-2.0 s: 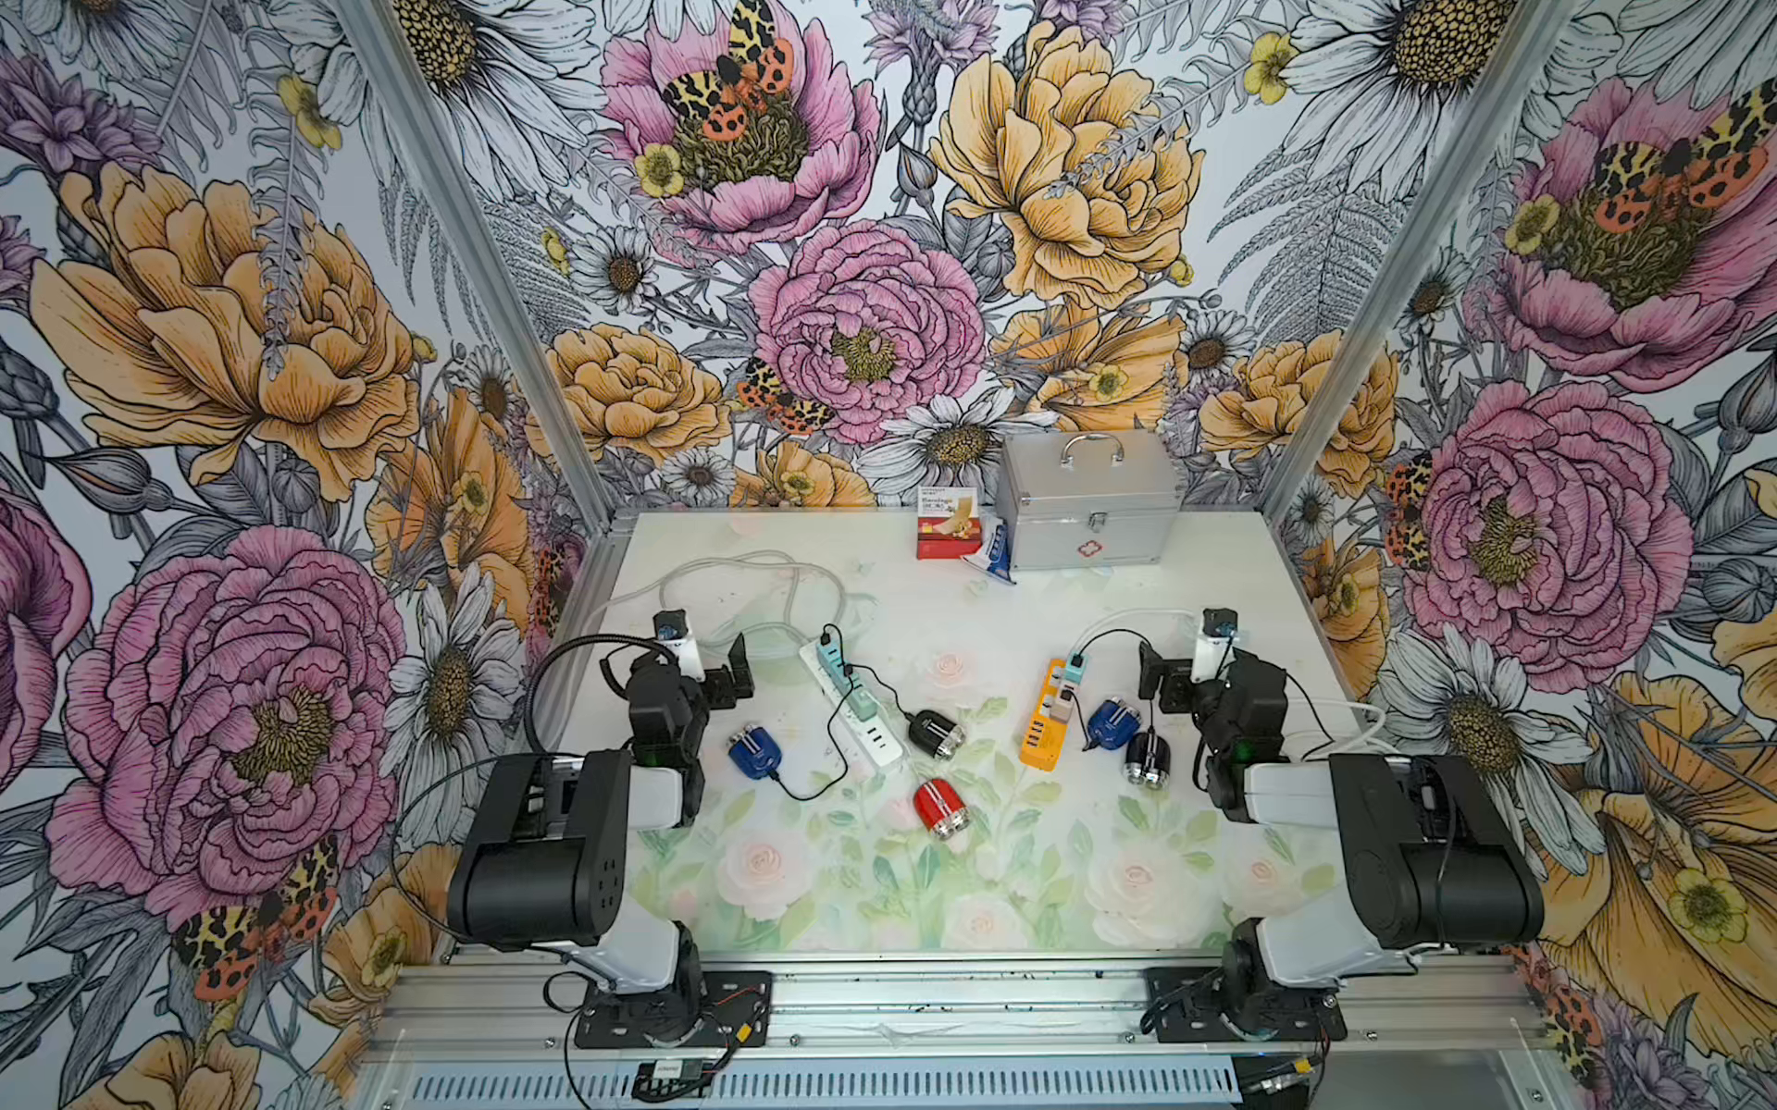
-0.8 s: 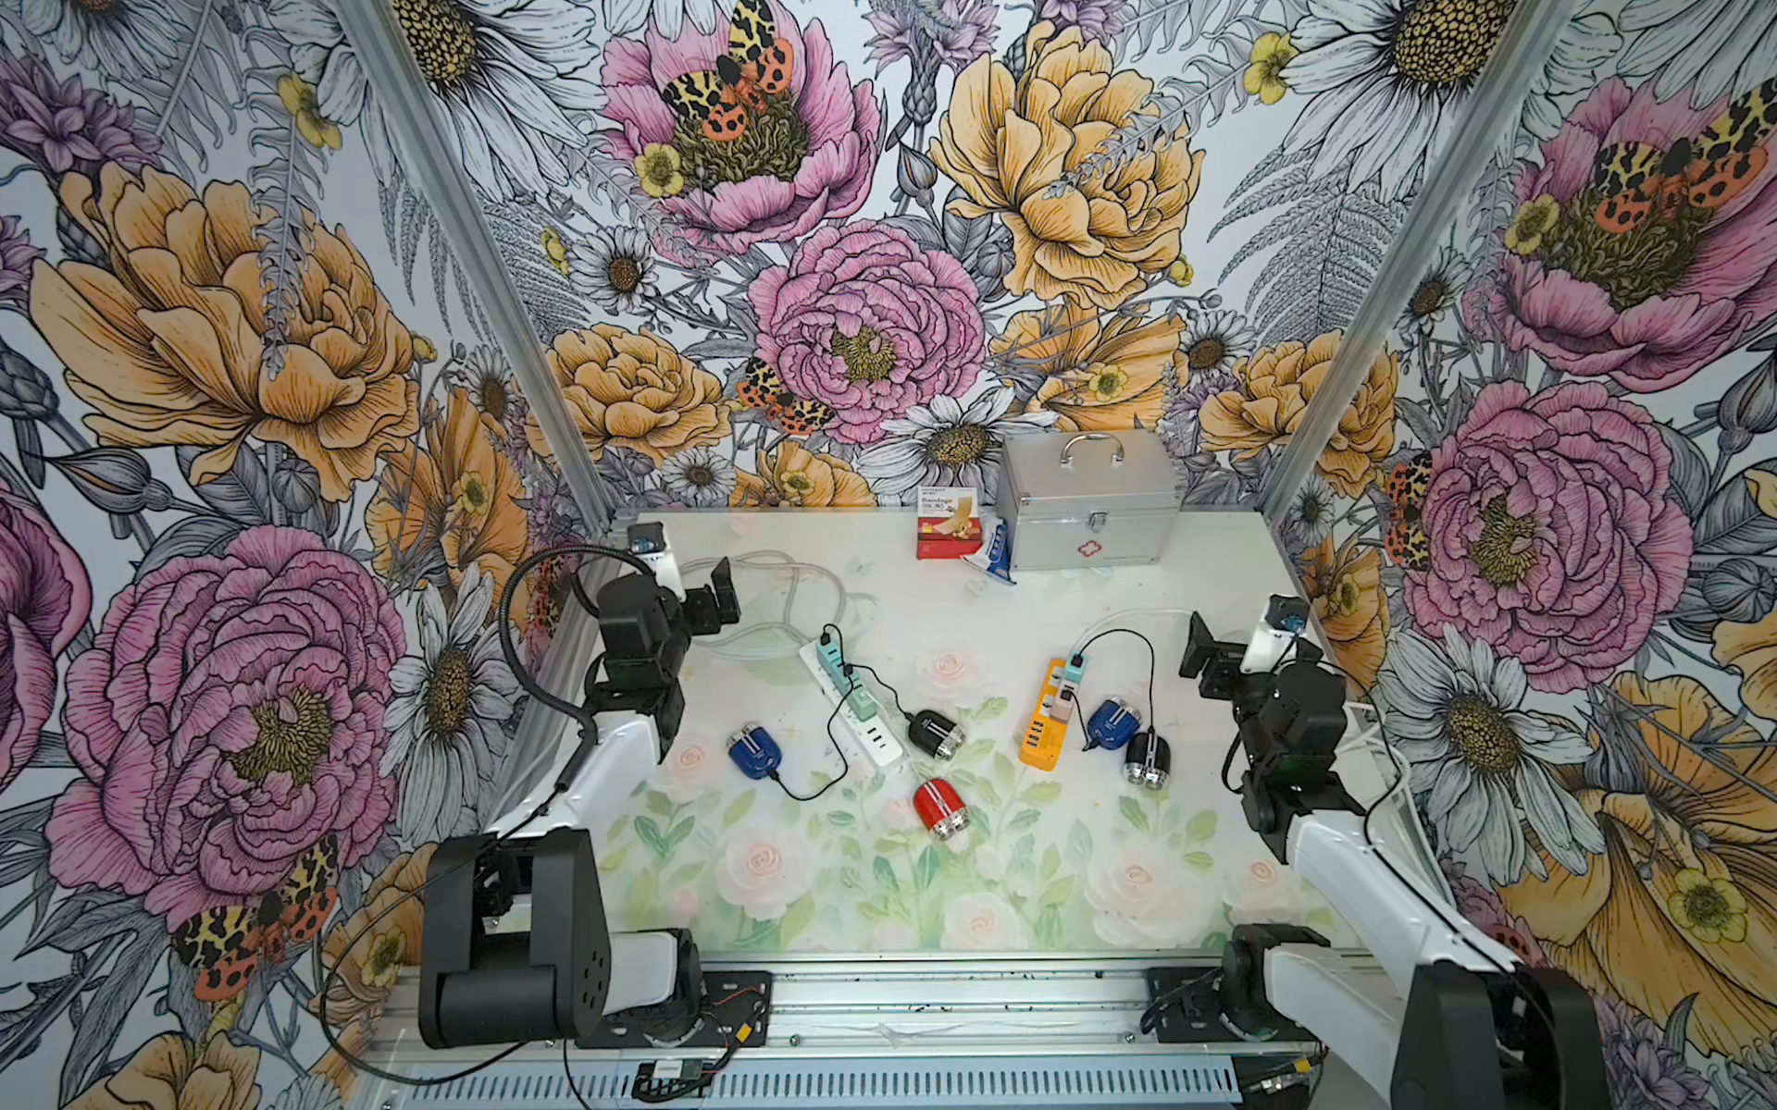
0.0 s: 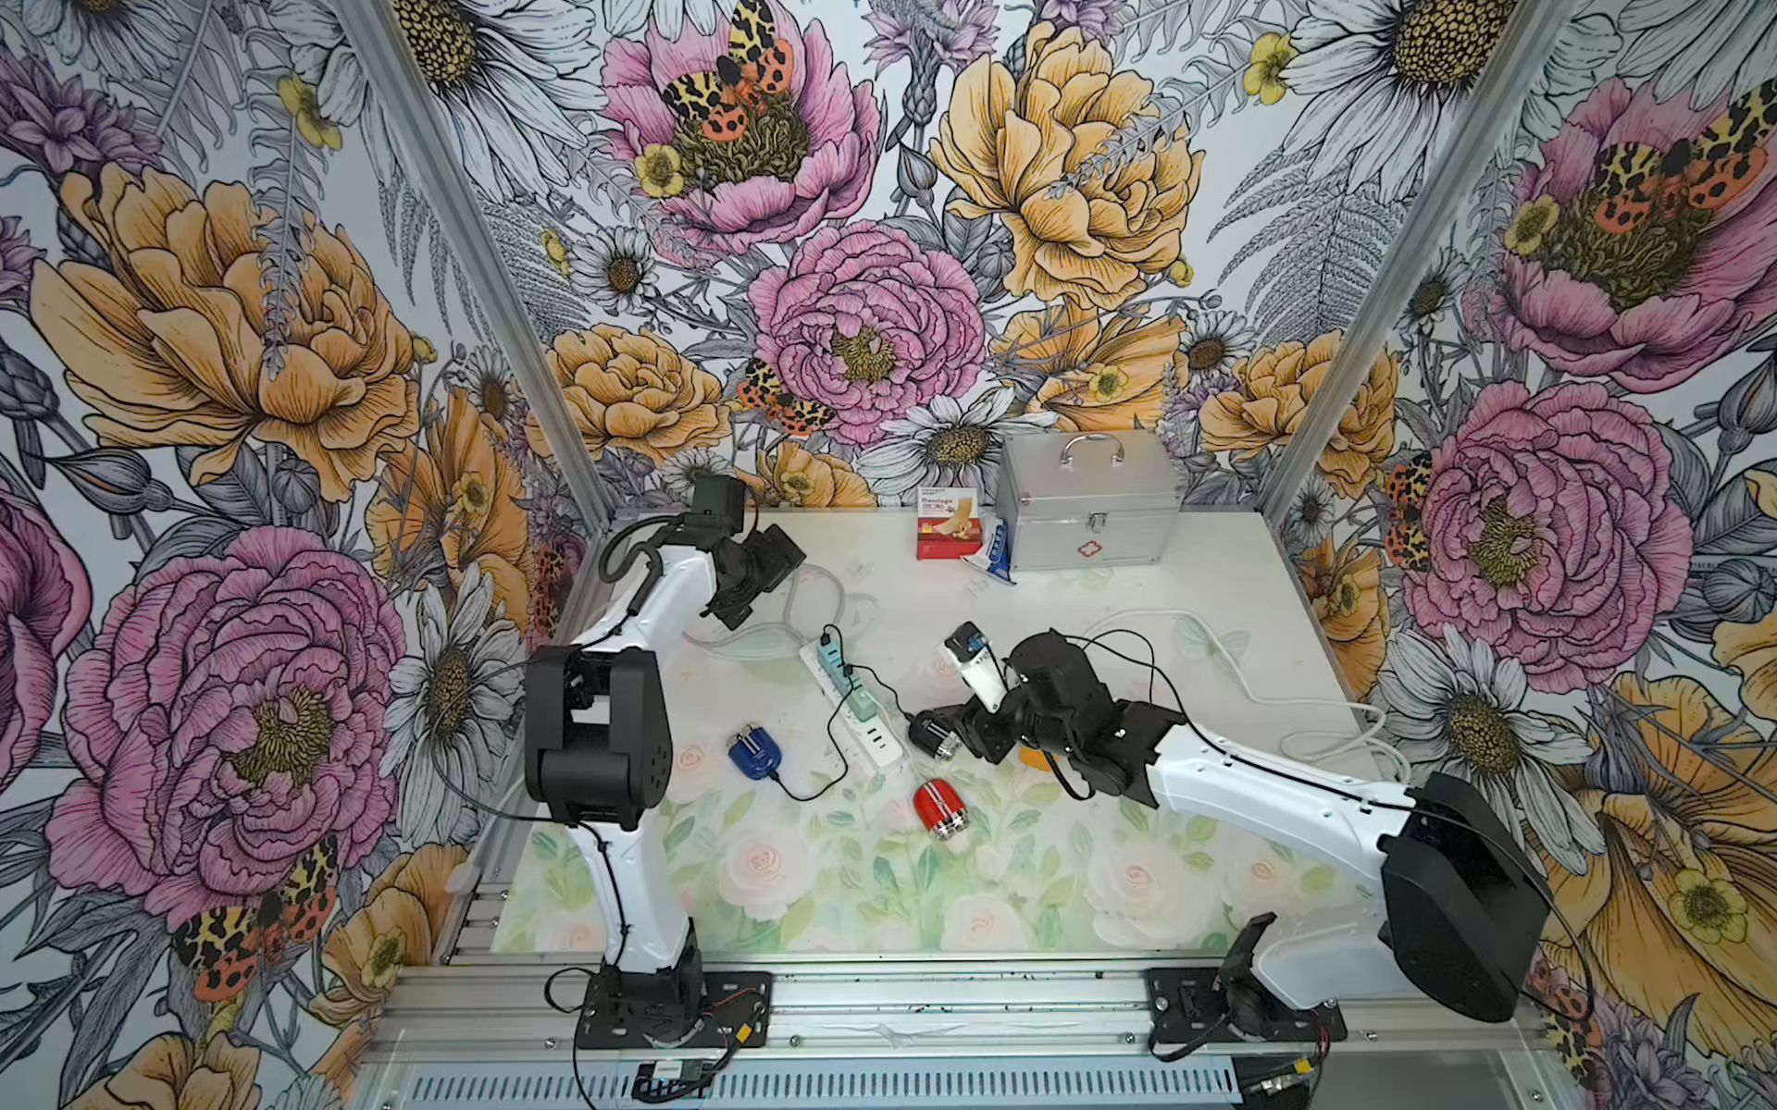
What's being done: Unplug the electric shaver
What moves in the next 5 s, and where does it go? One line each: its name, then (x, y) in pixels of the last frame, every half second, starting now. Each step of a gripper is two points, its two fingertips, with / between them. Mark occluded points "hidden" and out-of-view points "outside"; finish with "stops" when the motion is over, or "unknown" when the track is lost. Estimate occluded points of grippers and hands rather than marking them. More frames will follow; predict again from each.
robot's left gripper: (750, 604)/(796, 558) (796, 640)/(832, 595) (797, 660)/(834, 617) (806, 671)/(837, 633) (806, 683)/(830, 653) stops
robot's right gripper: (940, 709)/(968, 680) (875, 747)/(897, 716) (868, 739)/(888, 710) (872, 740)/(888, 717) (869, 733)/(886, 711) (869, 739)/(884, 718) (869, 730)/(883, 711) (865, 720)/(878, 702) (864, 719)/(882, 695) (895, 735)/(913, 711) (876, 723)/(893, 700)

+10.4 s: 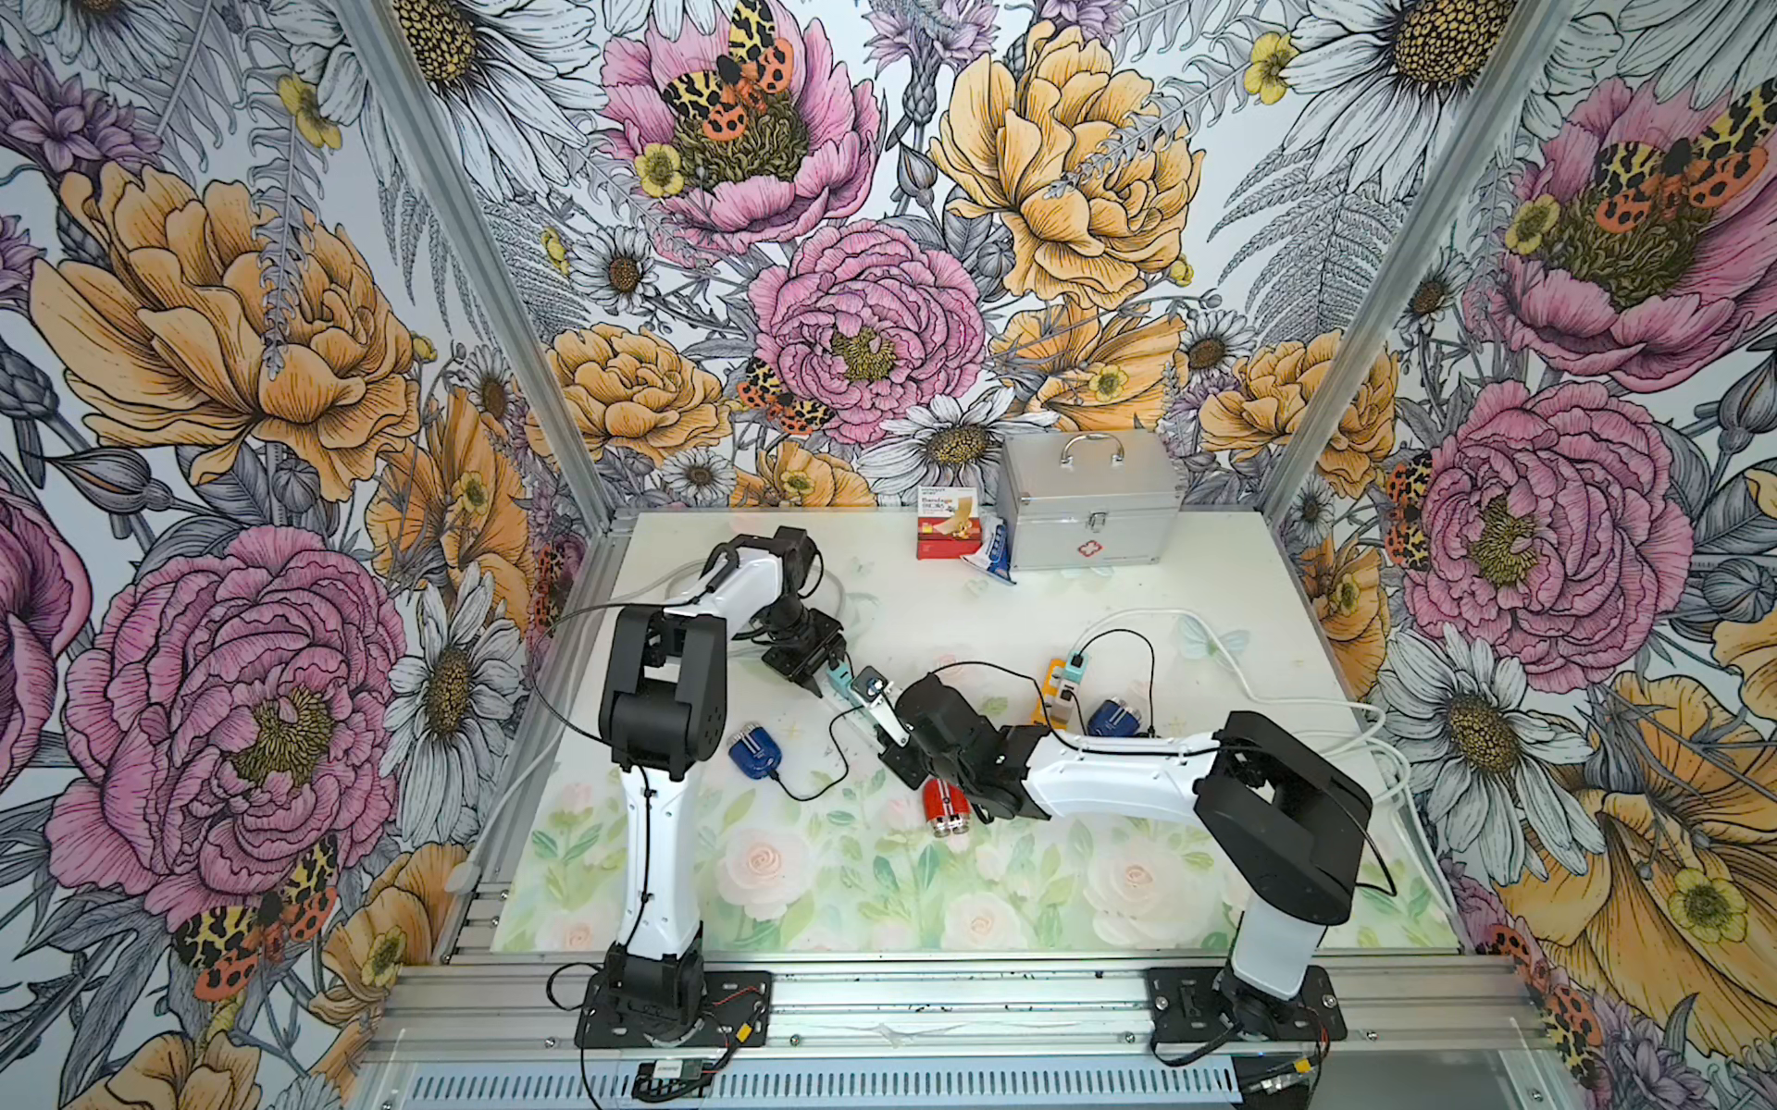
red electric shaver: (947, 805) (947, 805) (947, 808) hidden hidden hidden hidden hidden hidden (955, 771) (959, 765)
light green plug adapter: (880, 699) (877, 702) (877, 702) (880, 728) (883, 753) (887, 770) (890, 787) (907, 791) stops
robot's left gripper: (820, 693)/(838, 673) (821, 693)/(840, 673) (823, 695)/(841, 675) (821, 673)/(839, 653) (820, 653)/(838, 633) (806, 643)/(836, 615) (781, 635)/(828, 603) (753, 616)/(813, 590) (766, 632)/(832, 613) (769, 637)/(836, 620) (778, 639)/(844, 620)
robot's right gripper: (878, 729)/(889, 715) (882, 723)/(894, 711) (881, 726)/(892, 712) (869, 736)/(880, 722) (884, 760)/(894, 747) (887, 792)/(895, 778) (886, 792)/(898, 776) (901, 794)/(925, 763) (937, 754)/(964, 717) (951, 772)/(975, 735) (946, 779)/(969, 743)

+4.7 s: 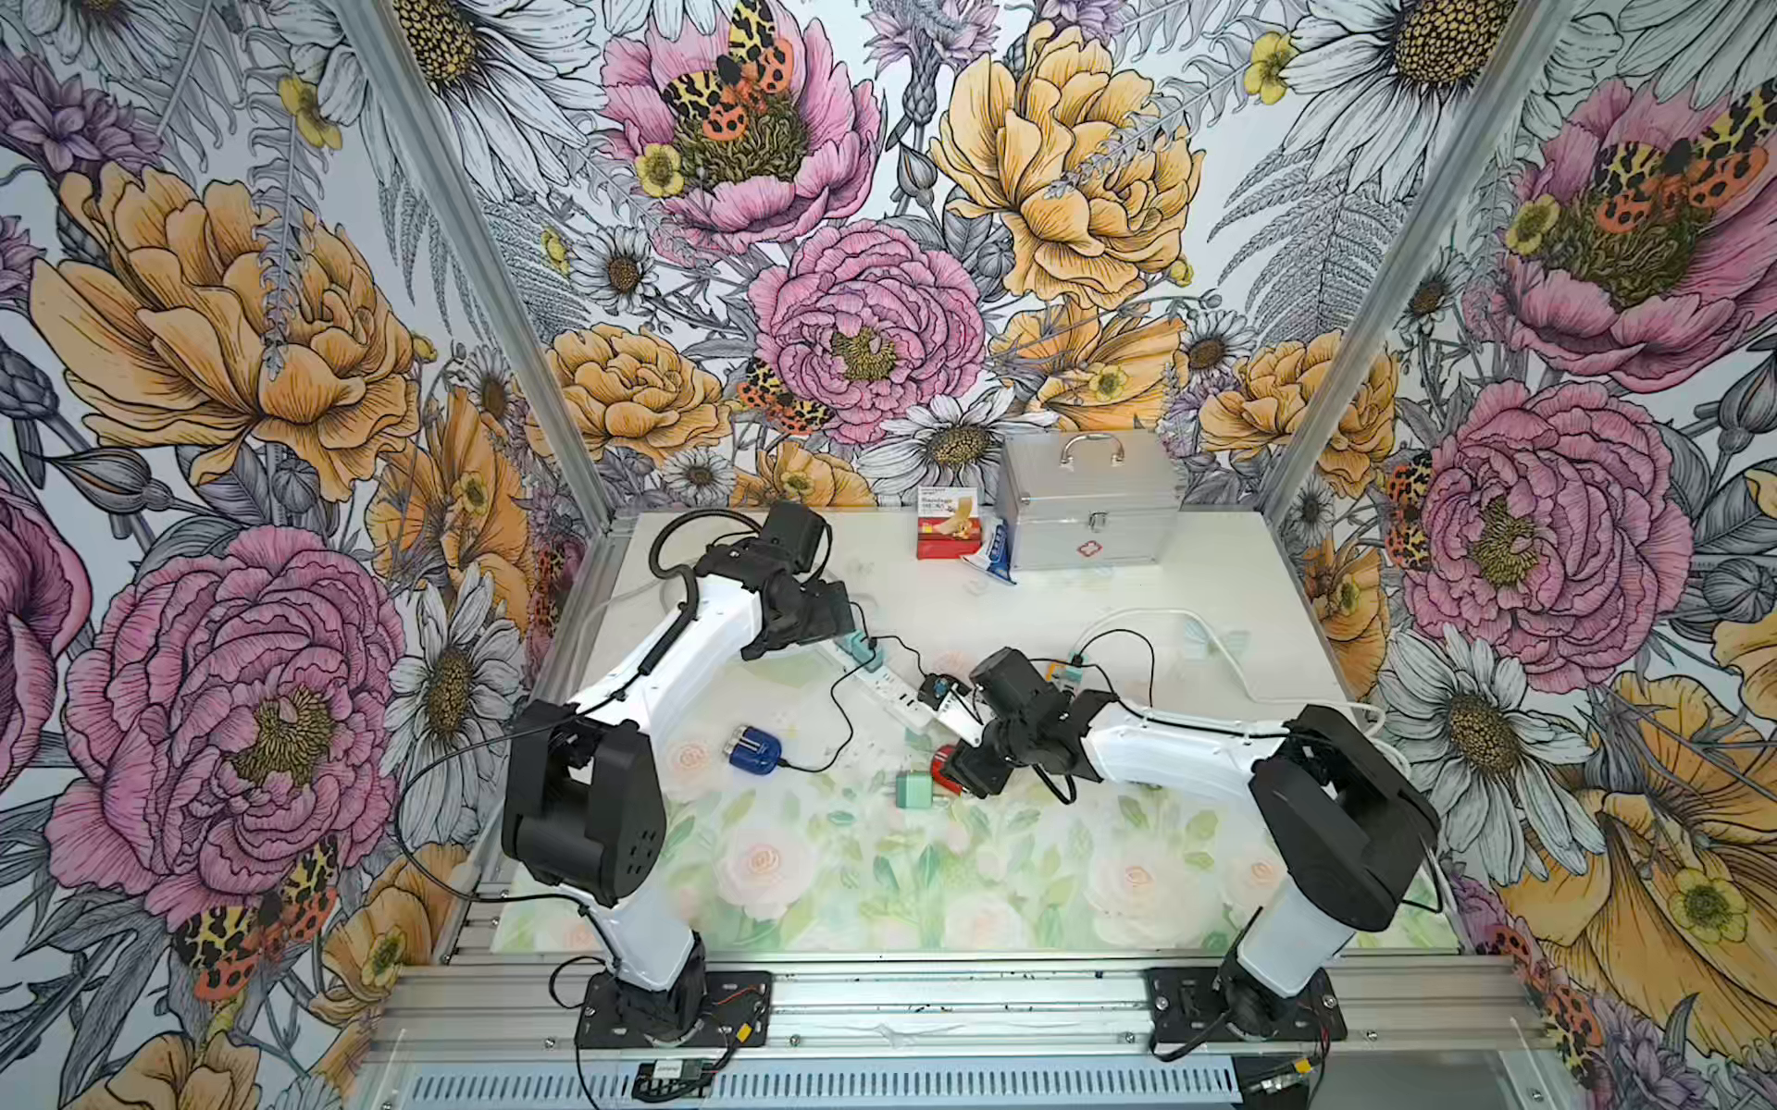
robot's left gripper: (772, 640)/(840, 622) (780, 645)/(846, 627) (786, 642)/(851, 623) (801, 642)/(866, 621) (826, 670)/(884, 637) (867, 728)/(908, 686) (903, 732)/(936, 689) (920, 737)/(942, 702) (895, 742)/(929, 696) (904, 769)/(937, 719) (938, 771)/(965, 724)

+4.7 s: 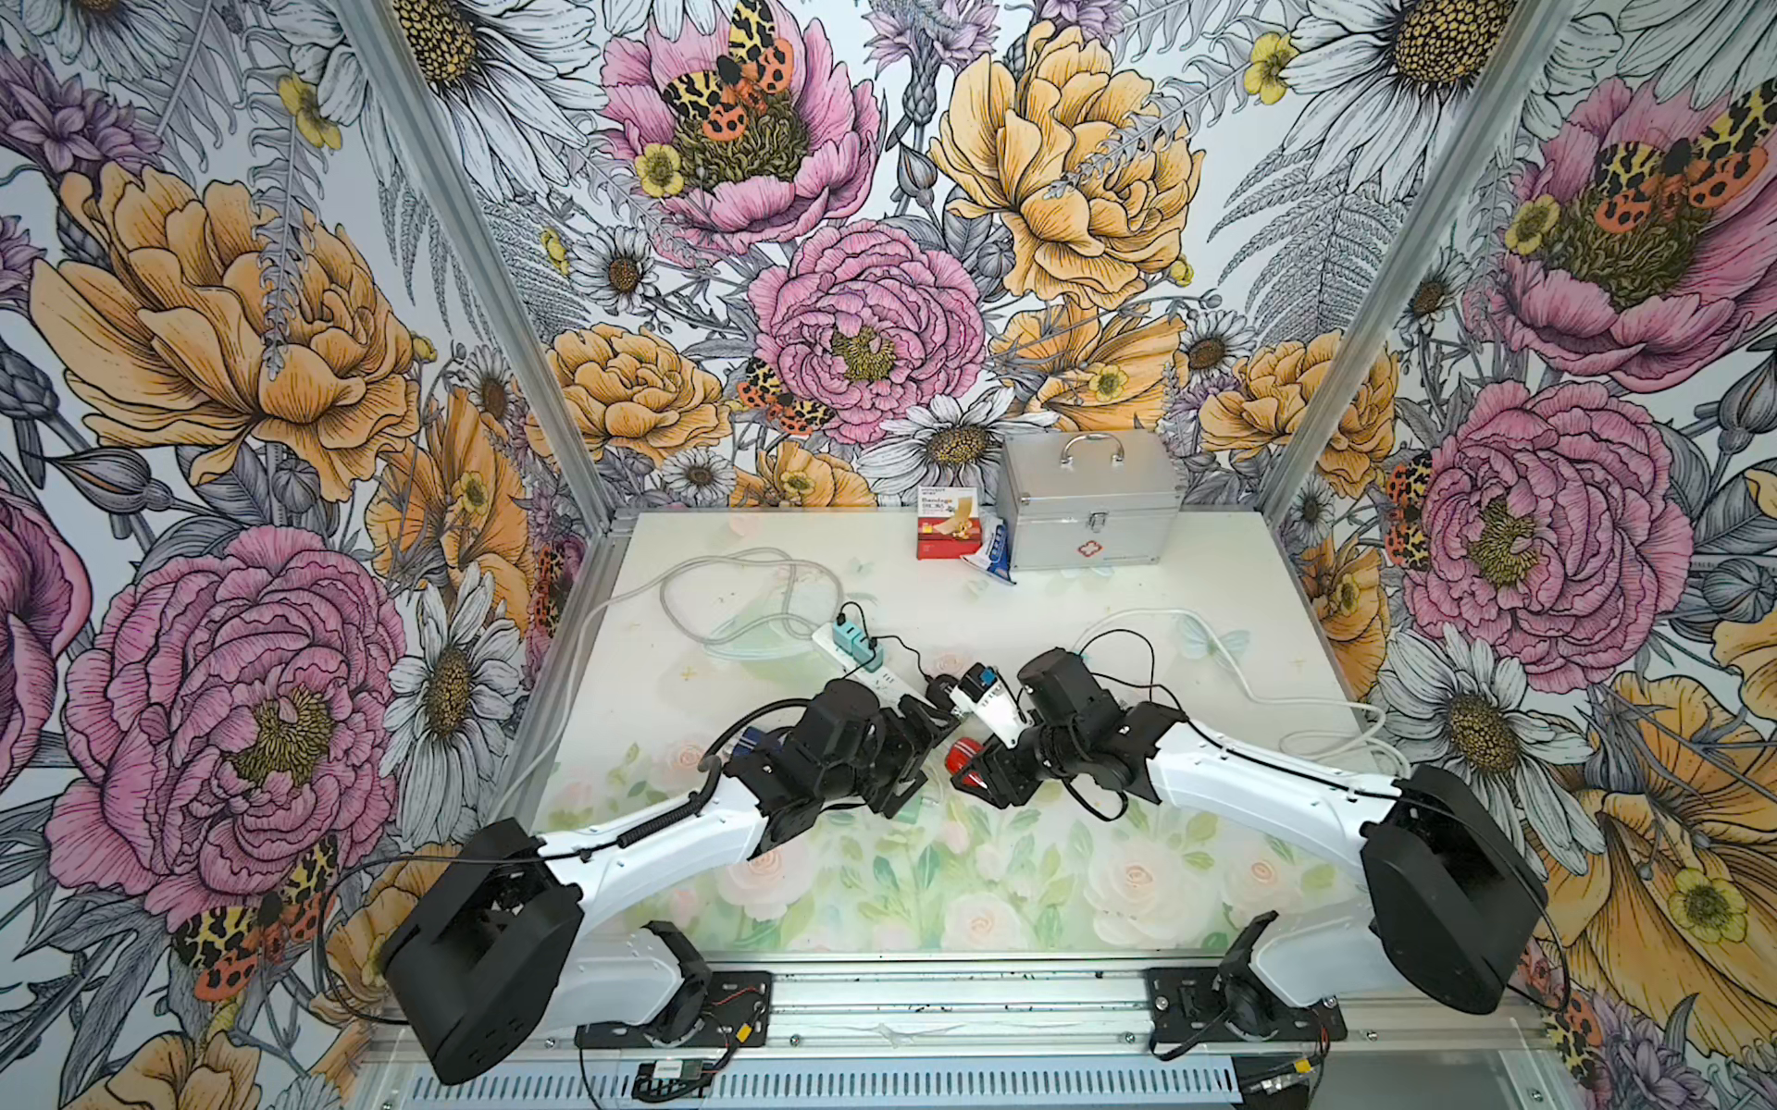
red electric shaver: (969, 763) (969, 767) (969, 771) (967, 773) (981, 798) (998, 780) (994, 704) (966, 620) (867, 597) (792, 640) (784, 669)
robot's left gripper: (926, 774)/(957, 723) (944, 764)/(966, 726) (953, 745)/(962, 730) (957, 739)/(958, 737) (943, 739)/(945, 736) (939, 735)/(941, 733) (924, 773)/(959, 755) (884, 722)/(946, 698) (682, 694)/(720, 636) (657, 719)/(692, 657) (656, 729)/(693, 668)
robot's right gripper: (956, 781)/(980, 756) (959, 784)/(982, 759) (957, 787)/(980, 762) (956, 788)/(980, 766) (960, 807)/(984, 789) (982, 815)/(1009, 797) (991, 706)/(1024, 690) (957, 629)/(991, 616) (843, 605)/(875, 586) (764, 656)/(792, 630) (775, 685)/(801, 659)

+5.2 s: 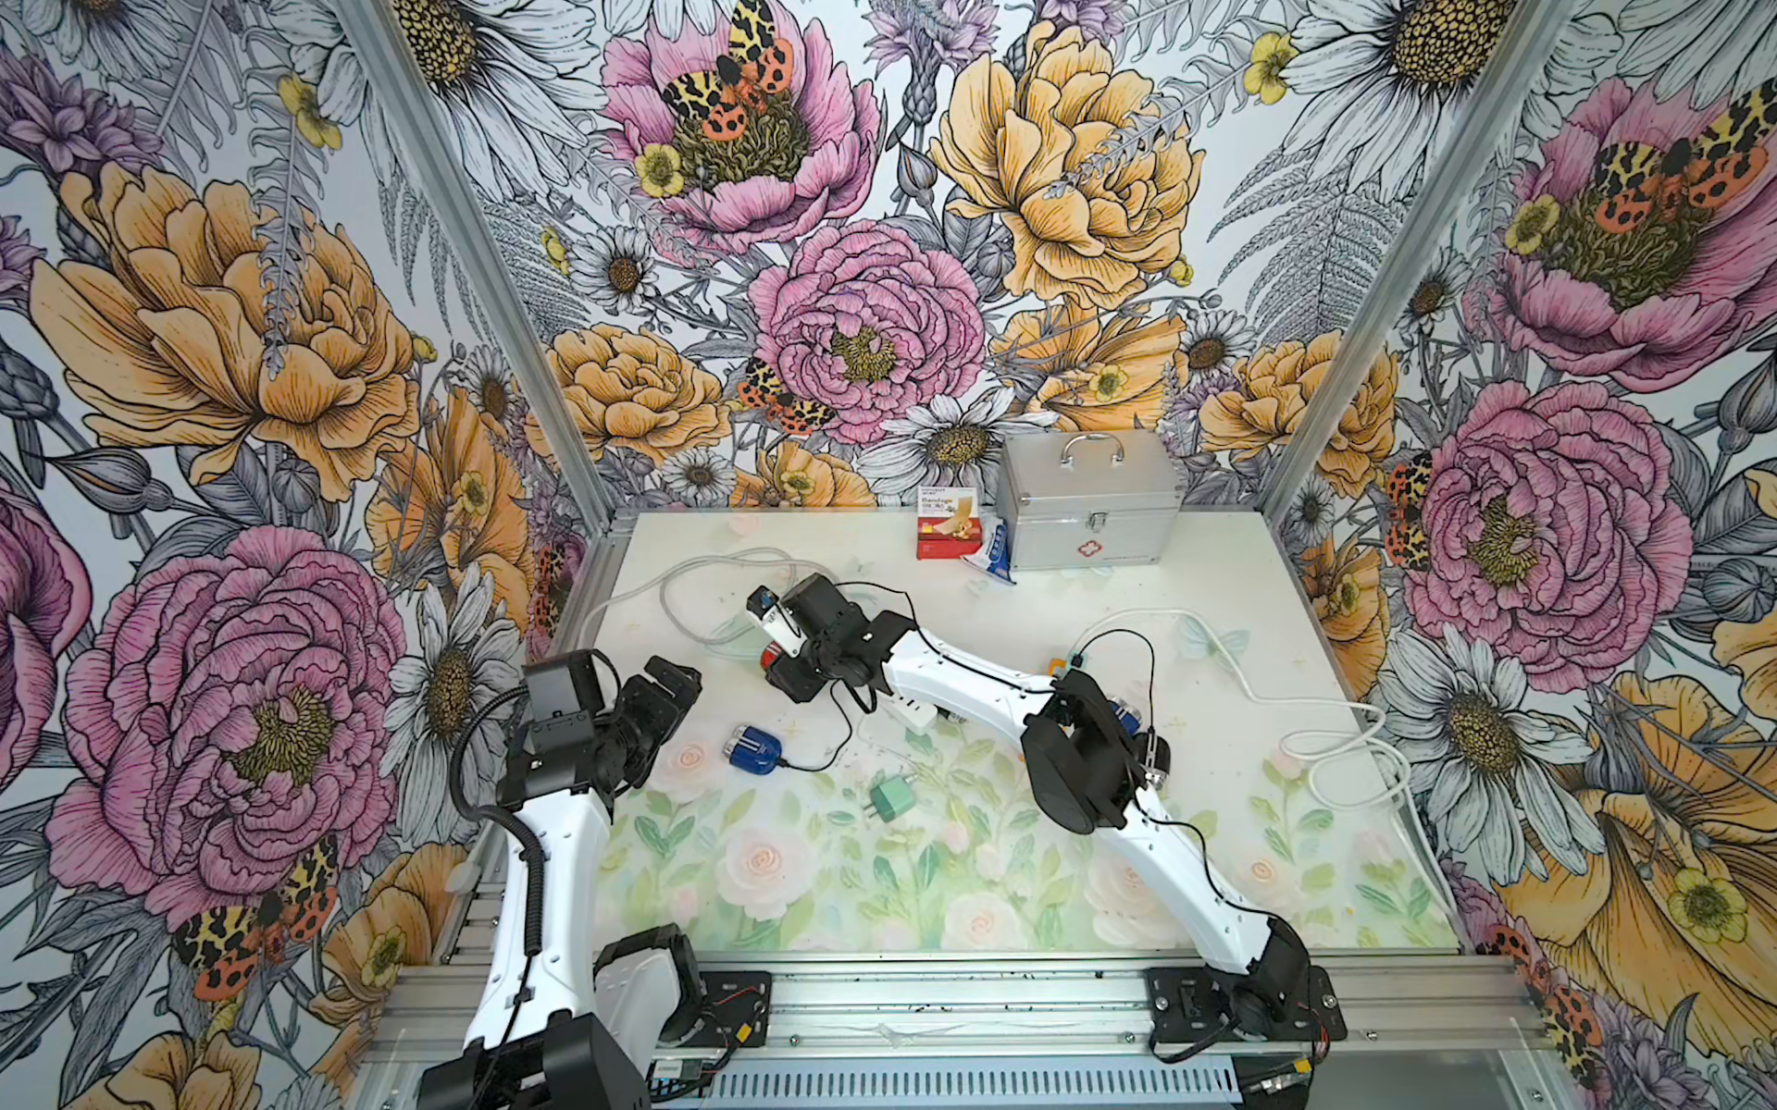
red electric shaver: (783, 666) (780, 674) (777, 680) (791, 698) (790, 691) (793, 699) (794, 702) hidden (794, 702) stops
robot's left gripper: (658, 735)/(696, 675) (659, 744)/(697, 683) (659, 751)/(699, 691) (660, 756)/(699, 696) (661, 753)/(700, 695) (667, 756)/(705, 697) (732, 751)/(786, 710) (813, 733)/(884, 734) (856, 755)/(915, 791) (877, 784)/(919, 817) (908, 777)/(932, 795)
robot's right gripper: (771, 677)/(797, 650) (769, 683)/(791, 653) (770, 692)/(787, 659) (790, 716)/(805, 683) (782, 705)/(799, 672) (782, 702)/(799, 670) (812, 659)/(832, 630) (962, 656)/(994, 630) (1034, 693)/(1074, 673) stops

